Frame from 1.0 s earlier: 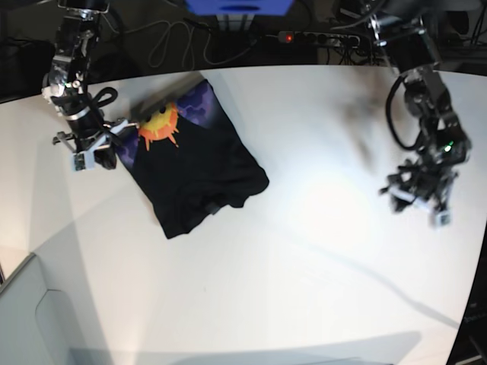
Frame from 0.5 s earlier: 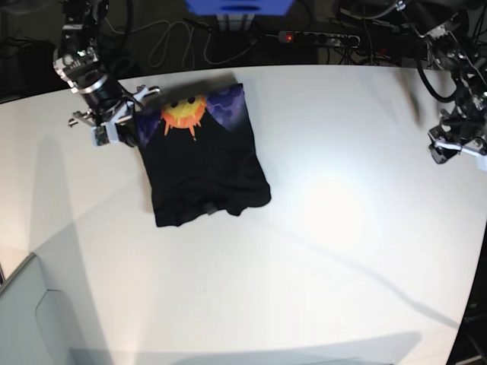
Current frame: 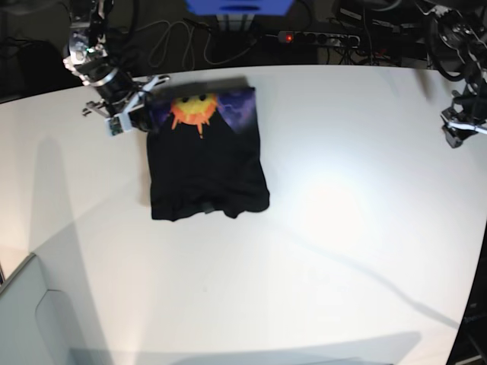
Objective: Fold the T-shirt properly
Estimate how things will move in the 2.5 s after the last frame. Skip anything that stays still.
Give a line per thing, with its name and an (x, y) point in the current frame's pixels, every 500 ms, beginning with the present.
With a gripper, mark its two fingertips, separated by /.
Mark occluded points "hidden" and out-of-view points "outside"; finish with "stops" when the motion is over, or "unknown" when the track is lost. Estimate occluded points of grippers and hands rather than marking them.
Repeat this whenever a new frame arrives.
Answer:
robot's left gripper: (476, 134)/(462, 145) (471, 112)/(460, 120) (452, 82)/(452, 82) (450, 76)/(450, 76) (401, 40)/(401, 40) (349, 11)/(349, 11)
robot's right gripper: (139, 137)/(138, 137) (137, 141)/(136, 141) (177, 130)/(176, 131) (156, 132)/(155, 132) (131, 95)/(131, 95) (134, 25)/(134, 25)

